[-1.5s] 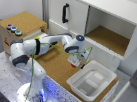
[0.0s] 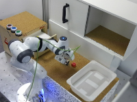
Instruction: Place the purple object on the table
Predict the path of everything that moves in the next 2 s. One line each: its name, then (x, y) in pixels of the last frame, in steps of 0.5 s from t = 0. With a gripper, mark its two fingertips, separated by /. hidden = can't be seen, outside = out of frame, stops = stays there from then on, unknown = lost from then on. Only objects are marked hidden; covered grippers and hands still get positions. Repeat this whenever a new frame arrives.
small dark purple object: (66, 63) (66, 62) (66, 62) (67, 61) (67, 60)
gripper: (68, 59)/(66, 58) (68, 59)/(66, 58) (69, 58)/(67, 57) (69, 58)/(66, 56) (71, 53)/(65, 50)

